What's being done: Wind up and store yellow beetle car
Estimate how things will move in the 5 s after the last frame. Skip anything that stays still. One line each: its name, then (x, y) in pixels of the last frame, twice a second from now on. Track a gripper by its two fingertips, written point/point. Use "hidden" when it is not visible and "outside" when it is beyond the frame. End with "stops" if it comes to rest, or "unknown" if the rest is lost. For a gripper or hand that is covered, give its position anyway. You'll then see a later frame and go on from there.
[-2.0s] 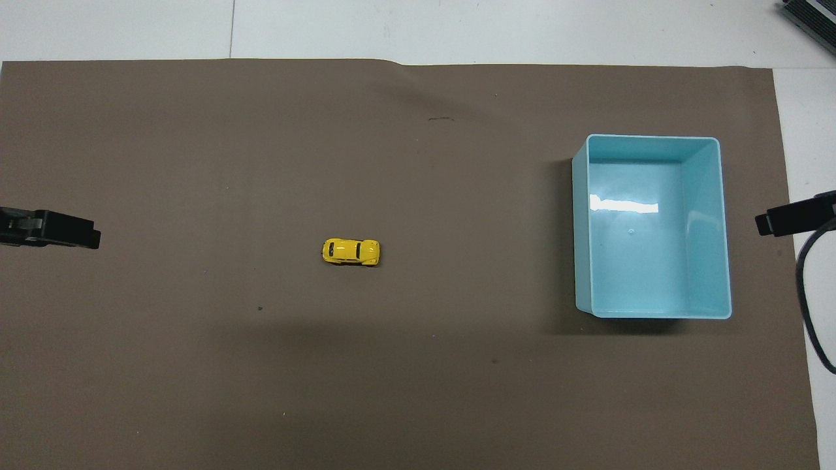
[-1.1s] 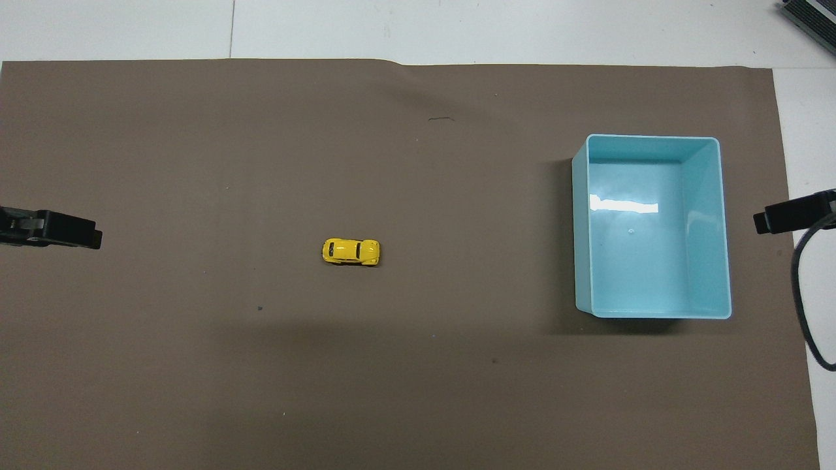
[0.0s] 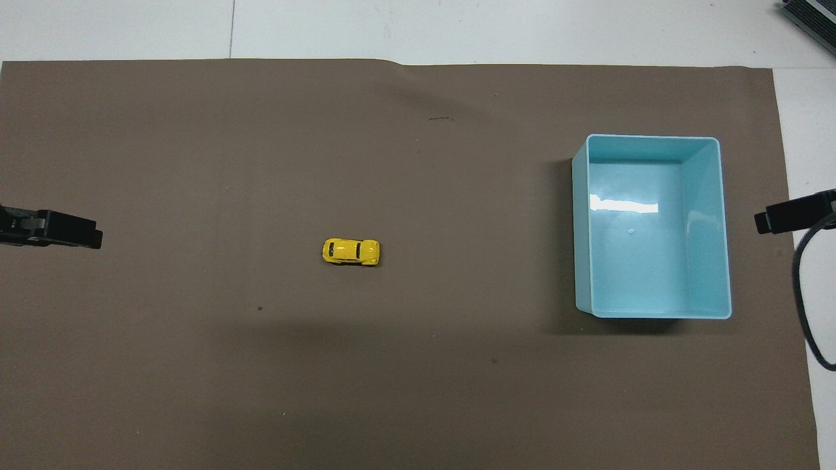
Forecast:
yellow beetle toy car: (351, 252) (351, 252) (351, 252) (351, 252) (351, 252) (351, 252) (351, 252) (351, 251) (349, 248) (339, 246) (310, 240)
robot's left gripper: (93, 238)/(18, 236) (95, 237)/(20, 237) (150, 214)/(91, 247) (226, 190)/(195, 241) (293, 193)/(294, 245) (331, 219)/(339, 266) (340, 224)/(349, 269) (345, 231)/(352, 263) (346, 236)/(351, 258) (340, 234)/(344, 256) (305, 227)/(309, 249)

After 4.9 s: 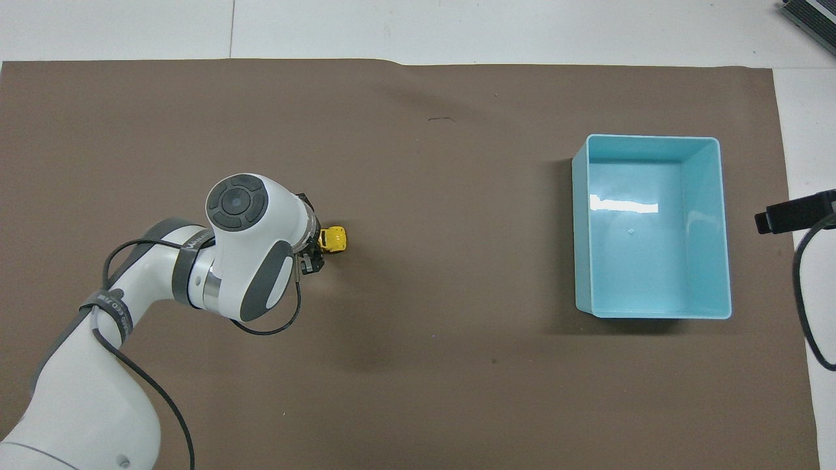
yellow beetle toy car: (319, 242) (285, 237) (267, 234) (285, 233) (388, 223) (511, 206) (545, 202) stops
robot's left gripper: (314, 228)/(318, 250) (280, 224)/(284, 245) (261, 222)/(265, 244) (250, 217)/(256, 247) (233, 194)/(240, 243) (218, 174)/(219, 227) (202, 158)/(190, 214) (158, 151)/(130, 206) (135, 179)/(79, 210) (96, 220)/(23, 225) (82, 237)/(4, 234)
robot's right gripper: outside/(764, 223) outside/(764, 223) outside/(764, 223) outside/(764, 223) outside/(764, 223) outside/(764, 223) outside/(764, 223) outside/(764, 223) outside/(761, 225) (820, 206)/(754, 242) (778, 194)/(735, 251)

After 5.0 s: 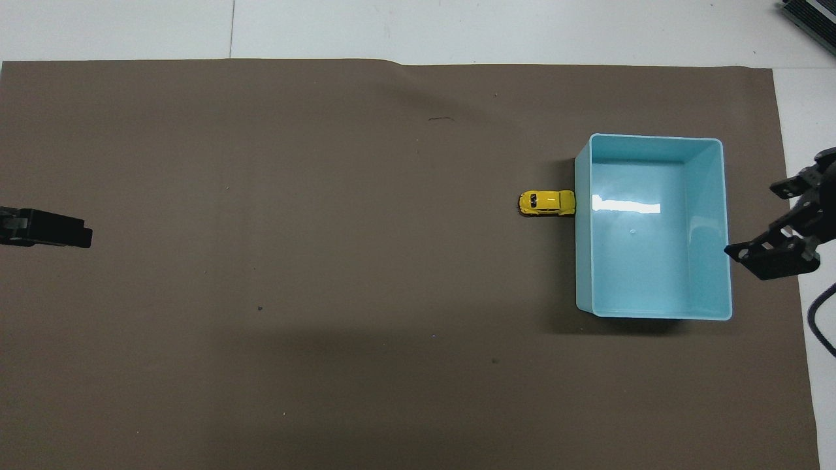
robot's right gripper: (777, 194)/(734, 251) (726, 189)/(699, 253) (676, 173)/(664, 236) (627, 173)/(626, 232) (602, 178)/(605, 234) (583, 175)/(587, 229) (569, 174)/(574, 224) (559, 181)/(563, 229) (550, 184)/(553, 229) (546, 184)/(548, 228) (543, 186)/(546, 229)

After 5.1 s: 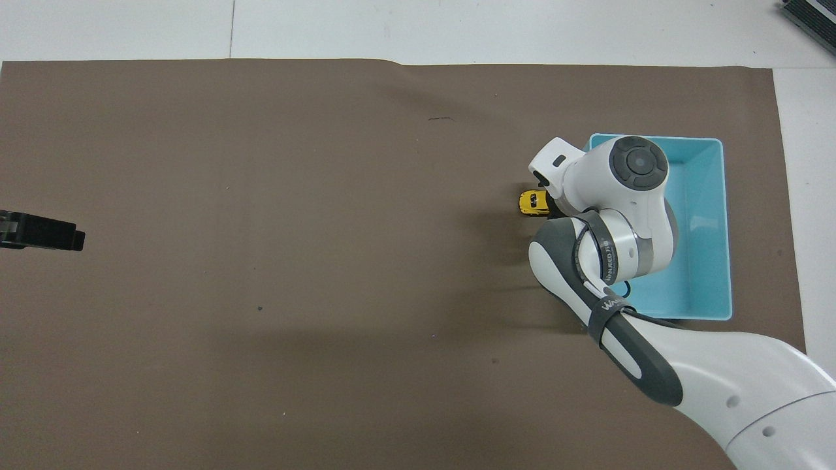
yellow beetle toy car: (547, 202) (547, 206) (545, 205) (535, 194) (534, 189) (557, 191) (596, 196) (637, 208) (653, 226) (654, 233) (654, 236)
robot's right gripper: (543, 185)/(546, 229) (542, 194)/(544, 221) (540, 195)/(541, 216) (529, 183)/(530, 206) (529, 178)/(529, 201) (553, 179)/(553, 204) (594, 186)/(594, 211) (633, 199)/(634, 223) (646, 216)/(646, 240) (656, 221)/(657, 245) (649, 225)/(651, 248)

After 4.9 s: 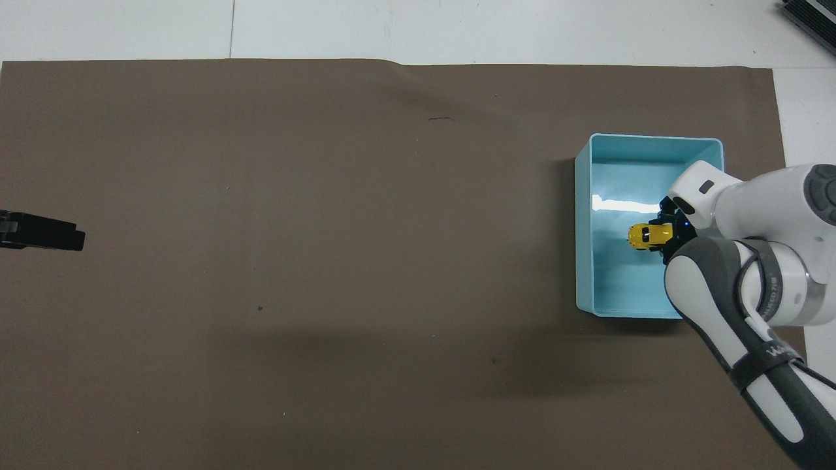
yellow beetle toy car: (657, 235) (644, 238) (631, 238) stops
robot's right gripper: (653, 224)/(655, 247) (640, 227)/(641, 249) (626, 227)/(627, 249) (625, 227)/(627, 249) (628, 216)/(632, 260) (633, 208)/(636, 253) (648, 195)/(650, 243) (661, 182)/(662, 234) (685, 174)/(681, 231) (712, 170)/(692, 229) (716, 176)/(682, 229)

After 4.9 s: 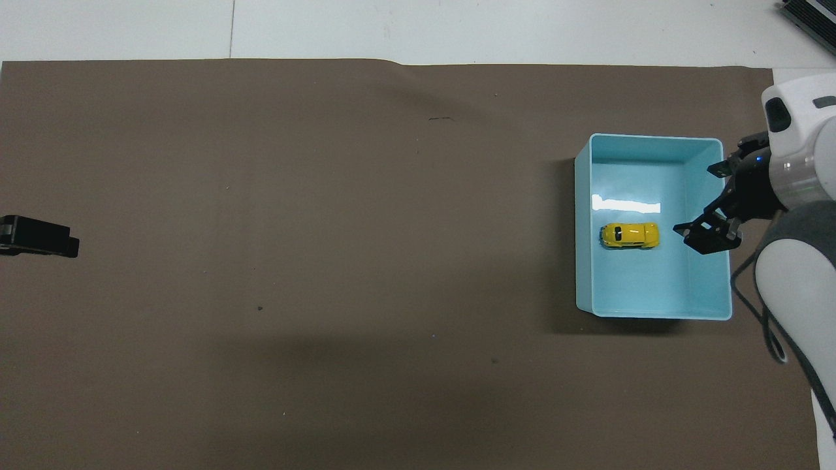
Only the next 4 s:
robot's right gripper: (713, 174)/(681, 228) (751, 180)/(701, 226) (784, 201)/(720, 233) (802, 223)/(727, 231) (801, 226)/(726, 228) (807, 225)/(730, 227) stops

